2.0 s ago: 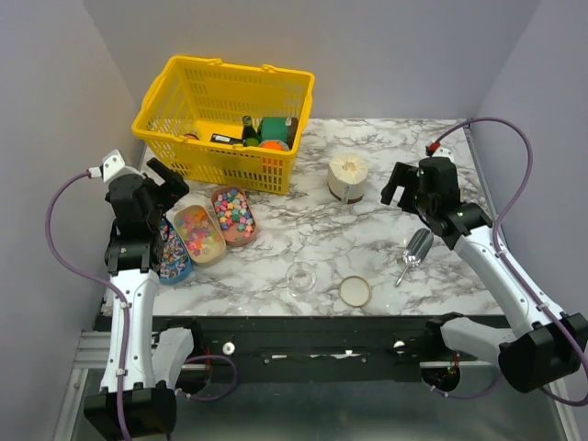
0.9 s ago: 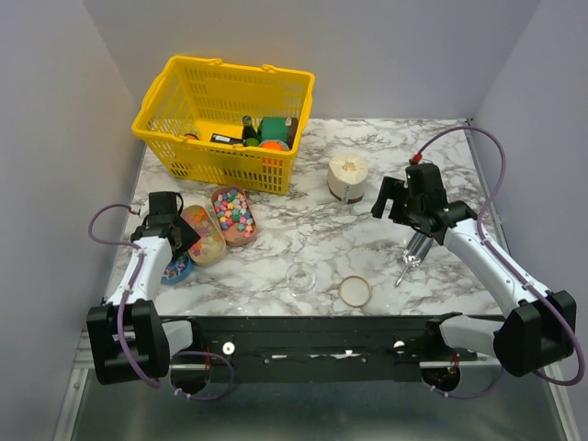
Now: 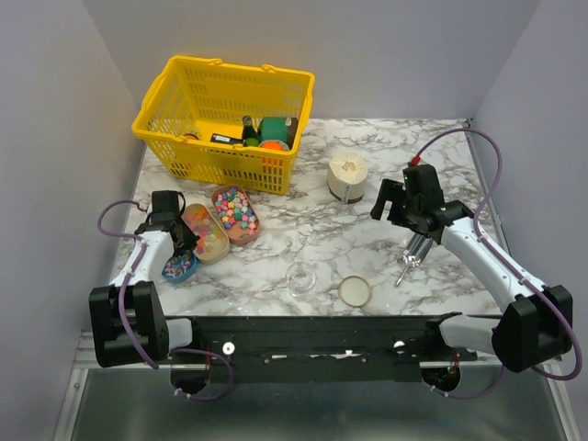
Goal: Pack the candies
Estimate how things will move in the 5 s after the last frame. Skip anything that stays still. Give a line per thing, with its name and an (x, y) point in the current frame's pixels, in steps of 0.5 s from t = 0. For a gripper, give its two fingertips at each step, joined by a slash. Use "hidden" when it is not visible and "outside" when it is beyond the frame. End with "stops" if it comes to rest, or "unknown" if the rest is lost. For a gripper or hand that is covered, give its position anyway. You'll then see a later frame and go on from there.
blue candy tray: (173, 250) (196, 240) (218, 236) stops
tan gummy tray: (205, 233) (230, 229) (253, 228) stops
pink candy tray: (236, 215) (261, 217) (287, 221) stops
metal scoop: (415, 254) (415, 254) (415, 254) (415, 254) (415, 254) (404, 238) (382, 208) (325, 225) (314, 230) (313, 238) (315, 242)
colorful star candies: (235, 210) (260, 212) (286, 216) stops
robot's left gripper: (194, 247)/(194, 247) (216, 241)/(216, 241) (239, 239)/(239, 239) (243, 239)/(244, 238) (236, 234)/(251, 226) (221, 195)/(250, 186) (255, 175)/(278, 177) (287, 184)/(304, 192) (286, 203)/(300, 210) (292, 218)/(295, 220) (298, 224)/(298, 224)
robot's right gripper: (373, 212)/(402, 220) (374, 218)/(403, 226) (385, 240)/(413, 252) (393, 261)/(419, 274) (394, 267)/(413, 277) (398, 260)/(398, 260) (375, 231)/(375, 231) (324, 252)/(324, 252) (320, 251)/(320, 251) (326, 257)/(326, 257) (328, 263)/(336, 254)

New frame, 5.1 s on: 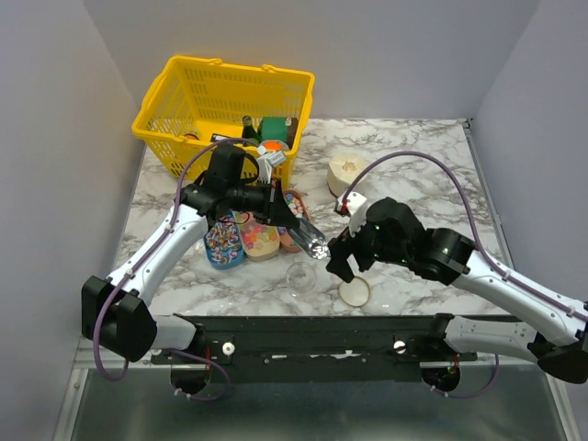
metal scoop: (316, 243) (322, 242) (320, 243) (319, 243) (314, 238) (302, 237) (302, 233) (298, 227) (293, 221) (291, 217) (289, 215)
robot's left gripper: (300, 223)/(300, 223) (304, 221)/(304, 221) (304, 223)/(304, 223) (301, 229)/(301, 229) (278, 218)/(294, 219) (252, 200)/(274, 201) (233, 204)/(257, 201) (226, 200)/(254, 197) (219, 197)/(249, 193) stops
robot's right gripper: (326, 267)/(347, 244) (335, 263)/(349, 248) (335, 261)/(338, 258) (334, 260)/(337, 257) (328, 248)/(331, 246) (308, 245)/(311, 243) (316, 236)/(318, 235) (309, 236)/(311, 235) (306, 230)/(309, 228) (301, 230)/(304, 229) (301, 231)/(303, 229)

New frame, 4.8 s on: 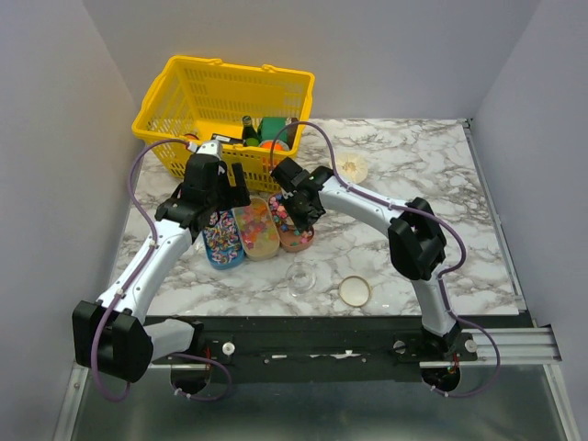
metal scoop: (290, 216) (288, 213) (293, 213) (303, 208) (311, 215) (311, 250) (313, 281) (314, 294) stops
colorful star candies: (287, 212) (286, 212) (291, 212) (302, 206) (310, 212) (309, 248) (309, 278) (312, 292) (311, 290) (303, 281) (300, 277)
robot's left gripper: (217, 197)/(246, 192) (216, 196)/(245, 191) (215, 195)/(245, 190) (211, 191)/(240, 184) (212, 189)/(240, 179) (230, 209)/(255, 201) (236, 231)/(260, 226) stops
robot's right gripper: (301, 230)/(303, 229) (301, 230)/(303, 229) (307, 232)/(309, 230) (315, 227)/(318, 226) (327, 229)/(329, 227) (331, 267)/(334, 265) (330, 307)/(332, 305) (330, 323)/(332, 321) (328, 315)/(331, 315) (322, 315)/(325, 315) (320, 314)/(323, 314)

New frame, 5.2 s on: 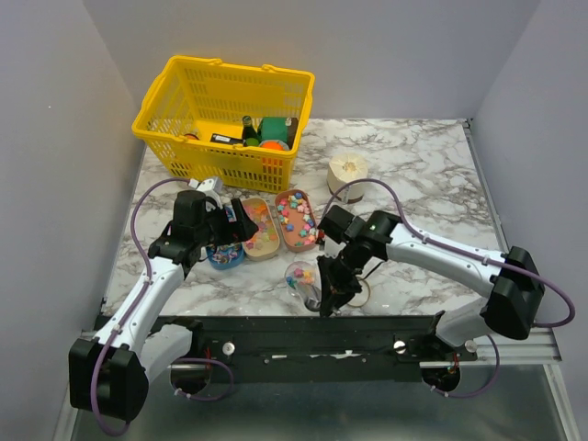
metal scoop: (311, 296) (311, 262) (300, 242) (304, 238) (304, 239) (303, 239) (301, 236) (296, 228) (291, 219) (287, 214) (287, 210)
robot's left gripper: (232, 230)/(257, 227) (251, 226)/(273, 227) (270, 217)/(291, 219) (271, 225)/(292, 225) (266, 217)/(289, 216) (251, 217)/(277, 214) (234, 215)/(262, 211) (223, 212)/(252, 207) stops
robot's right gripper: (322, 315)/(325, 315) (319, 284)/(322, 284) (313, 262)/(316, 261) (316, 255)/(319, 253) (317, 258)/(320, 257) (322, 253)/(325, 252) (314, 247)/(316, 246) (309, 237)/(311, 236) (304, 234)/(307, 233) (301, 231)/(303, 230) (298, 228)/(300, 227)

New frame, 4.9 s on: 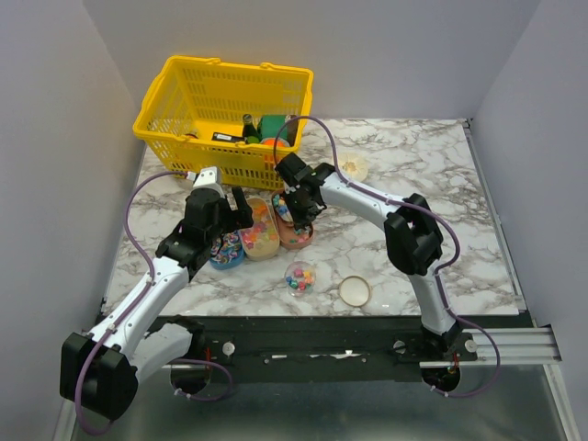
metal scoop: (287, 210) (292, 211) (298, 212) (305, 211) (308, 226) (308, 266) (311, 289) (311, 293) (311, 297) (306, 286) (295, 259)
robot's left gripper: (220, 213)/(249, 208) (219, 213)/(248, 208) (218, 212)/(247, 207) (217, 212)/(246, 207) (226, 214)/(254, 210) (228, 217)/(256, 214) (228, 216)/(256, 213) (227, 214)/(255, 211) (227, 214)/(255, 211) (232, 214)/(260, 212) (253, 221)/(277, 221)
robot's right gripper: (298, 228)/(300, 227) (300, 228)/(302, 227) (309, 229)/(311, 229) (317, 229)/(320, 228) (320, 246)/(322, 245) (326, 289)/(328, 287) (325, 312)/(327, 311) (324, 315)/(326, 315) (320, 312)/(323, 313) (319, 309)/(321, 309) (303, 278)/(306, 277)

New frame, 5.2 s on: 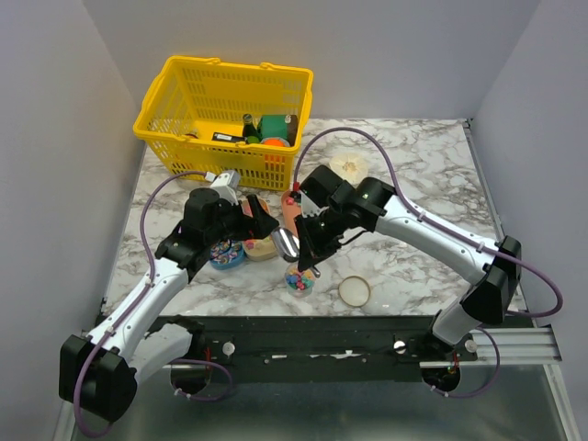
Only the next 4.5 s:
blue candy tray: (221, 237) (221, 237) (221, 237) (221, 237) (221, 237) (229, 236) (239, 235) stops
tan gummy tray: (256, 228) (256, 228) (256, 228) (256, 228) (256, 228) (262, 227) (270, 227) stops
metal scoop: (290, 247) (292, 246) (286, 248) (266, 247) (263, 245) (267, 244) (273, 243) (278, 241) (279, 240) (283, 240)
robot's left gripper: (254, 222)/(278, 222) (256, 229)/(279, 229) (248, 227)/(273, 226) (210, 219)/(238, 211) (195, 237)/(222, 224) (206, 252)/(222, 244) (223, 251)/(234, 247) (226, 242)/(245, 237) (245, 220)/(266, 217) (256, 226)/(274, 224)
robot's right gripper: (300, 269)/(302, 269) (303, 262)/(305, 261) (297, 261)/(300, 260) (276, 260)/(279, 259) (274, 261)/(276, 261) (275, 257)/(277, 257) (284, 267)/(287, 267) (292, 267)/(294, 266) (291, 261)/(293, 260) (297, 254)/(299, 253)

